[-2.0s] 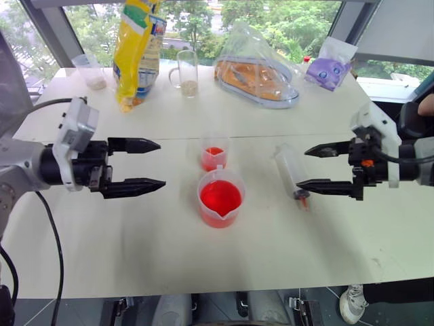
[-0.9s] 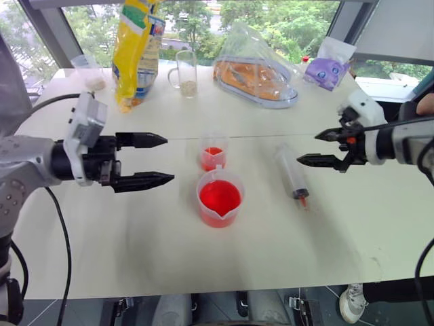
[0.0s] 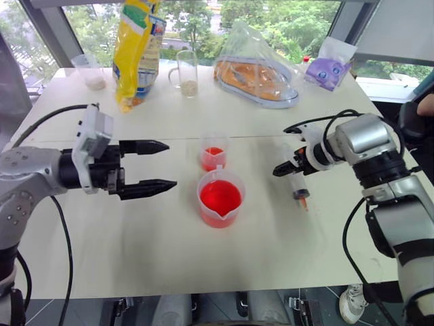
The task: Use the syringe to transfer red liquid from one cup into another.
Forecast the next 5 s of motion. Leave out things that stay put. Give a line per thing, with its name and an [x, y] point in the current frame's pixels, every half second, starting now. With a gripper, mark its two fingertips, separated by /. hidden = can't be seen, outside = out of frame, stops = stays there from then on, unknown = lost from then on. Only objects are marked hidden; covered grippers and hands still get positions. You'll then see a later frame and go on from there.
clear plastic syringe: [292, 173] [288, 162] [253, 119] [227, 133] [219, 172] [220, 171] [219, 172] [220, 170] [222, 165] [222, 163] [221, 160]
left gripper: [170, 147]/[178, 183] [167, 147]/[176, 182] [171, 127]/[179, 162] [181, 114]/[187, 149] [193, 109]/[198, 145] [204, 126]/[209, 156] [211, 141]/[214, 156] [215, 147]/[217, 153] [217, 134]/[219, 140] [216, 131]/[218, 137] [208, 129]/[211, 141]
right gripper: [277, 168]/[273, 174] [277, 157]/[273, 161] [252, 117]/[237, 131] [229, 129]/[213, 145] [220, 166]/[208, 183] [220, 165]/[208, 182] [220, 165]/[209, 182] [221, 164]/[209, 181] [223, 159]/[210, 175] stops

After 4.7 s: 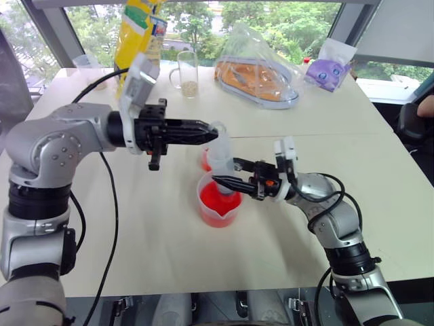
clear plastic syringe: [222, 163] [221, 158] [220, 152] [218, 129] [212, 119] [205, 108] [203, 106] [203, 108] [205, 109] [208, 110] [213, 108]
left gripper: [216, 130]/[218, 136] [203, 128]/[206, 144] [190, 125]/[195, 152] [173, 112]/[182, 142] [178, 85]/[192, 113] [182, 58]/[201, 84] [191, 50]/[209, 70] [198, 61]/[209, 71] [204, 70]/[210, 75] [206, 74]/[211, 79] [202, 75]/[211, 83]
right gripper: [224, 160]/[212, 177] [223, 156]/[210, 174] [222, 152]/[209, 172] [221, 130]/[206, 148] [214, 118]/[200, 134] [208, 106]/[194, 119] [206, 104]/[193, 116] [206, 106]/[193, 119] [208, 106]/[195, 119] [210, 105]/[197, 118] [214, 99]/[201, 111]

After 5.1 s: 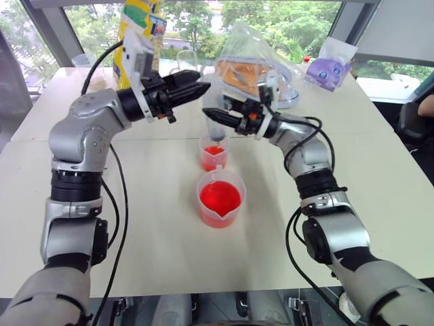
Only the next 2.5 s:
clear plastic syringe: [214, 107] [242, 117] [270, 126] [295, 142] [289, 159] [283, 176]
left gripper: [201, 75]/[211, 84] [194, 97]/[202, 116] [187, 120]/[193, 148] [182, 137]/[186, 174] [178, 140]/[183, 177] [174, 143]/[179, 179]
right gripper: [215, 97]/[202, 109] [239, 106]/[229, 116] [263, 116]/[256, 123] [285, 135]/[280, 141] [289, 137]/[277, 148] [292, 139]/[273, 156]

